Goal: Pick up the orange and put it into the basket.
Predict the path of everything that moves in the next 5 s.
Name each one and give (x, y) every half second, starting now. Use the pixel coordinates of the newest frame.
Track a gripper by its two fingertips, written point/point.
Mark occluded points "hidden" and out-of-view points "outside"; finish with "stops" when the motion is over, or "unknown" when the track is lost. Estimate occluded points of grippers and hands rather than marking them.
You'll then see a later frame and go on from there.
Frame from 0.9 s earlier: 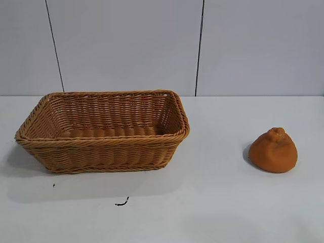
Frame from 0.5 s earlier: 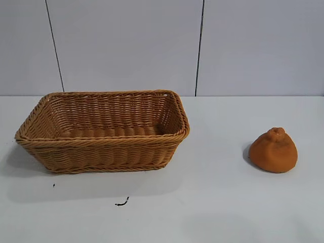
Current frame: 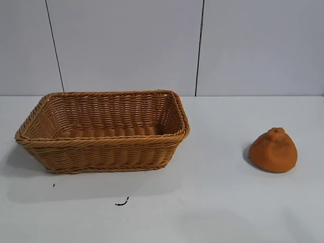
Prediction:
orange with knobby top: (273, 151) (273, 151) (273, 151) (273, 151) (273, 150) (273, 146) (272, 76) (251, 40) (169, 64) (123, 103) (115, 134)
black robot gripper: outside outside outside (255, 105)/(304, 110) (256, 152)/(299, 151) (270, 154)/(285, 146) (270, 83)/(285, 76) (248, 48)/(263, 40) (168, 73)/(181, 65) (122, 111)/(134, 104) (106, 126)/(137, 120)

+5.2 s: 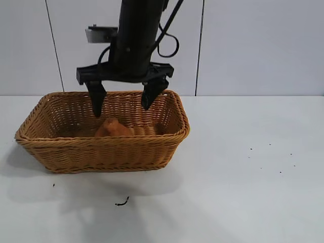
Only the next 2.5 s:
black robot gripper: (97, 117)/(146, 109) (161, 79)/(206, 77) (227, 83)/(271, 86) (273, 106)/(310, 110) (304, 120)/(323, 124) outside

